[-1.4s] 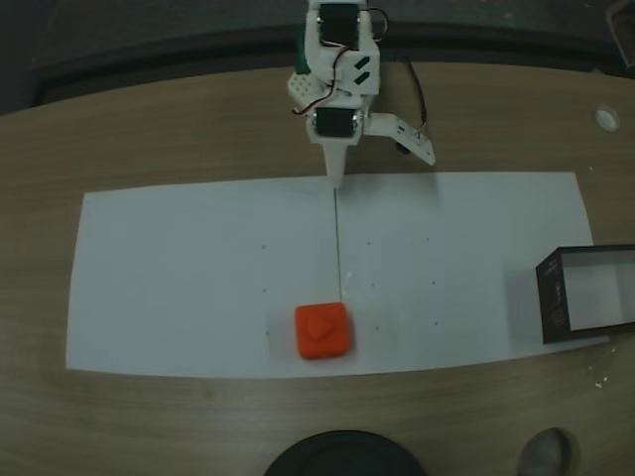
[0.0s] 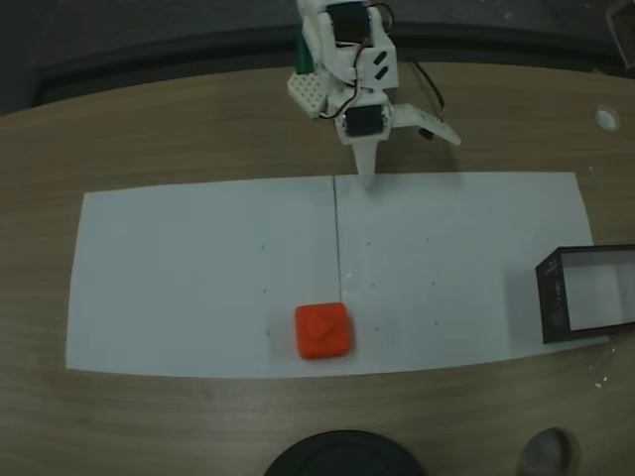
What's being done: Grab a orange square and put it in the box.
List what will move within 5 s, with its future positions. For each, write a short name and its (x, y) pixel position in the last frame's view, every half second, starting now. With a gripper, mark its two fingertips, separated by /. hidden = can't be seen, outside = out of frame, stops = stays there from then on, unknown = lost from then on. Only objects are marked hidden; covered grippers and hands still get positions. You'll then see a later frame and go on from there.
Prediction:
orange square block: (322, 330) (322, 330) (322, 330) (322, 330) (338, 329) (357, 328) (395, 318) (504, 274) (612, 229) (632, 242) (632, 250)
gripper: (373, 200)/(373, 200) (375, 207)/(375, 206) (380, 193)/(367, 188) (357, 286)/(350, 232) (331, 338)/(332, 275) (331, 352)/(331, 312) (453, 346)/(435, 316) outside/(630, 229) outside outside outside

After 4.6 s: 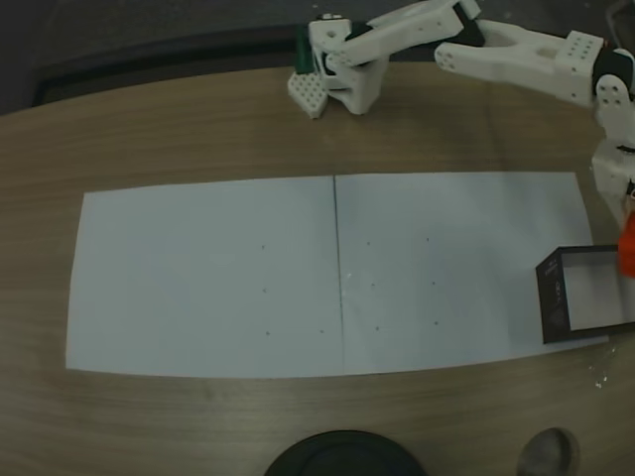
orange square block: (632, 247) (632, 251) (597, 276) (583, 287) stops
gripper: outside outside/(633, 241) outside/(626, 243) (599, 168)/(599, 168) outside outside outside outside outside (330, 152)/(330, 152) (328, 209)/(328, 209)

